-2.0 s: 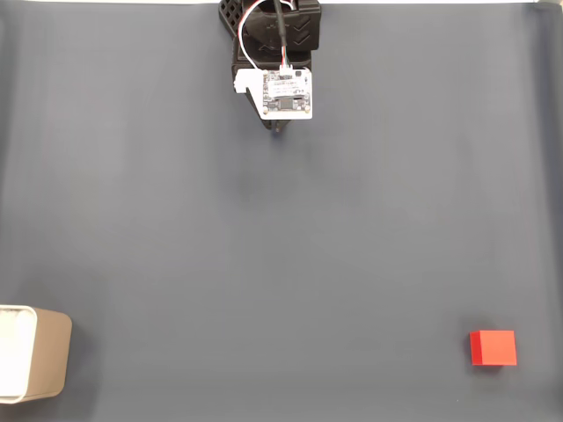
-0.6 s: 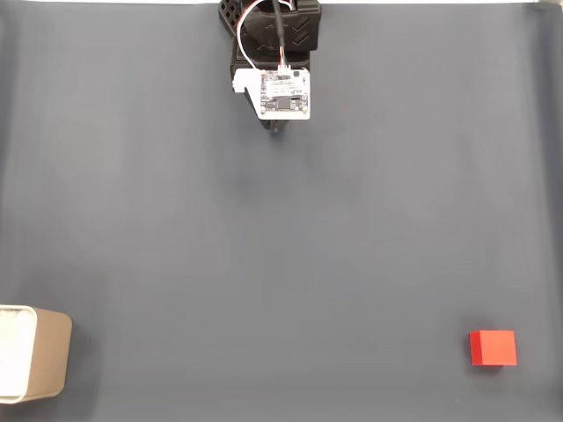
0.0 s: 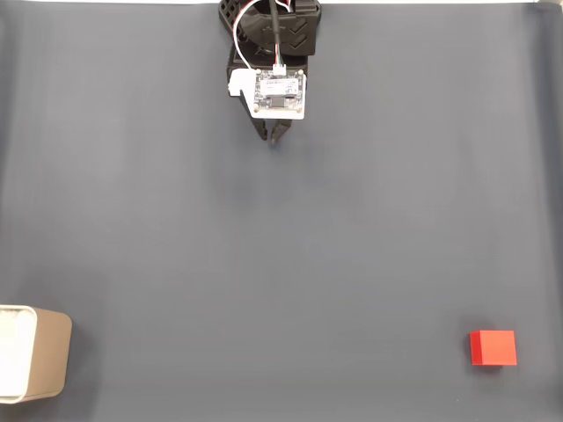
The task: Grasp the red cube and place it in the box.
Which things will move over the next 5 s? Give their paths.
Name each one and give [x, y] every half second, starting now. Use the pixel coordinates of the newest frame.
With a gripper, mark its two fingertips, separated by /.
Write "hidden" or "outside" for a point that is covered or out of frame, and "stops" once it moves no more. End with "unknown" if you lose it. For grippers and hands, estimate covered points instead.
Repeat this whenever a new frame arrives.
black robot gripper: [265, 140]/[274, 143] [265, 159]/[274, 163] [276, 167]/[286, 169] [317, 194]/[329, 194] [373, 233]/[387, 231] [438, 274]/[460, 265] [463, 317]/[519, 286] [466, 346]/[526, 312] [469, 358]/[528, 323] [470, 366]/[529, 330] [470, 366]/[529, 331]

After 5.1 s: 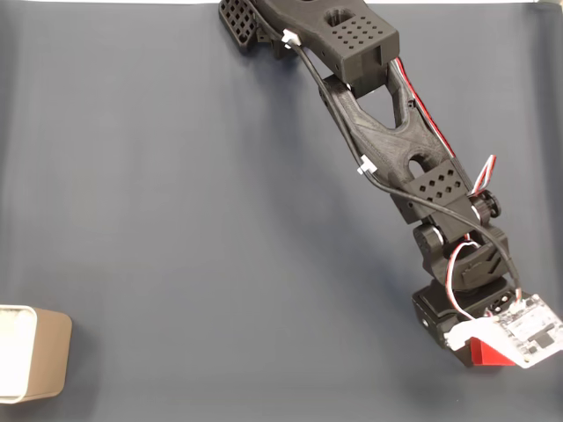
red cube: [494, 348] [496, 346] [502, 342] [502, 340] [502, 338] [504, 339] [508, 342] [502, 338] [489, 338] [393, 351] [296, 365]
black robot gripper: [470, 366]/[529, 331] [477, 360]/[530, 328] [484, 360]/[520, 337] [483, 353]/[517, 333] [483, 349]/[516, 330] [486, 352]/[519, 331] [489, 355]/[523, 333] [481, 349]/[517, 329] [464, 352]/[504, 328] [366, 361]/[414, 351] [268, 371]/[325, 373]

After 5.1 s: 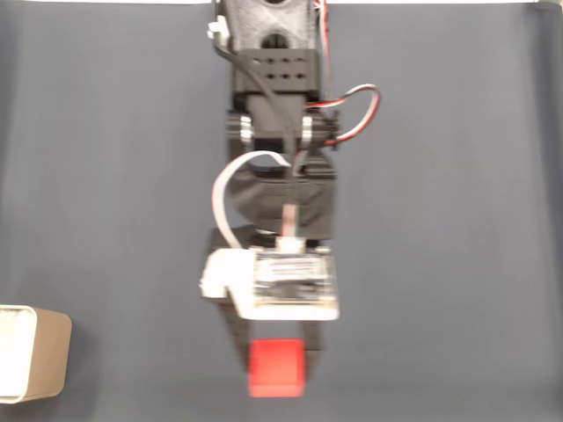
red cube: [277, 367] [162, 362] [47, 357] hidden hidden hidden hidden hidden [4, 355] [7, 352] [10, 350]
black robot gripper: [248, 373]/[307, 378] [145, 366]/[188, 379] [41, 359]/[70, 380] [0, 348]/[14, 374] [0, 334]/[0, 362] [0, 335]/[0, 363] [0, 336]/[0, 364] [0, 341]/[0, 369] [0, 343]/[21, 383] [0, 345]/[38, 393] [0, 345]/[35, 395]

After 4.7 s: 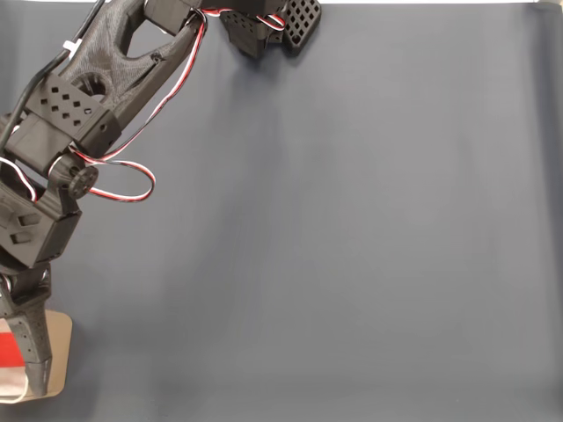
black robot gripper: [0, 345]/[40, 395] [0, 345]/[31, 395] [34, 347]/[58, 391] [119, 351]/[139, 380] [204, 355]/[220, 369] [270, 324]/[284, 327] [275, 252]/[288, 254] [267, 203]/[278, 204] [269, 183]/[279, 183] [266, 140]/[275, 144] [265, 128]/[274, 132]

